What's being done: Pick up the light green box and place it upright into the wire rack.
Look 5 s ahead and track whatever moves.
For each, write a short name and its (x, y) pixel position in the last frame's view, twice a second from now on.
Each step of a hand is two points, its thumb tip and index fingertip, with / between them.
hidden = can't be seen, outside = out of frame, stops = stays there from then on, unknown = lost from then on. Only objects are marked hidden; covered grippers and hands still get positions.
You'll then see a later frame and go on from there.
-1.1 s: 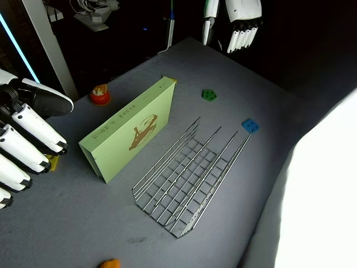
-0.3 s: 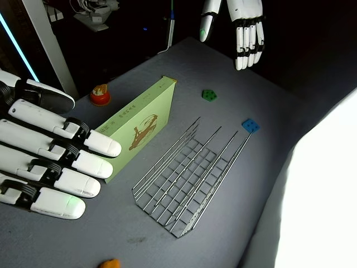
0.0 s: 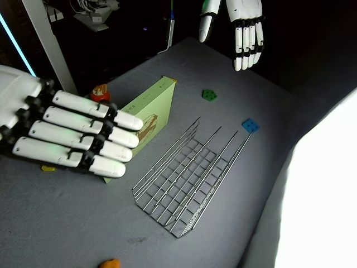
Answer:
light green box: (129, 127) (129, 127) (129, 127) (129, 127) (129, 127) (128, 126) (126, 126) (127, 117) (136, 106) (153, 105) (166, 115)
left robot hand: (100, 114)/(141, 125) (112, 103)/(160, 112) (118, 93)/(175, 103) (121, 98)/(178, 115) (123, 98)/(180, 121) (125, 102)/(168, 123) (127, 108)/(153, 125) (129, 100)/(153, 116) (139, 86)/(164, 102) (157, 80)/(183, 97) (172, 90)/(197, 105)

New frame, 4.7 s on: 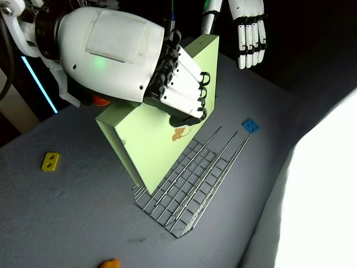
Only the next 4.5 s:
light green box: (163, 109) (168, 119) (172, 127) (174, 135) (174, 145) (172, 153) (172, 156) (178, 158) (178, 158) (181, 160)
left robot hand: (168, 83)/(195, 99) (174, 95)/(199, 109) (179, 105)/(202, 118) (180, 116)/(202, 128) (178, 130)/(200, 141) (176, 139)/(198, 150) (175, 142)/(197, 154) (167, 138)/(209, 150) (163, 133)/(211, 146) (160, 122)/(211, 135)

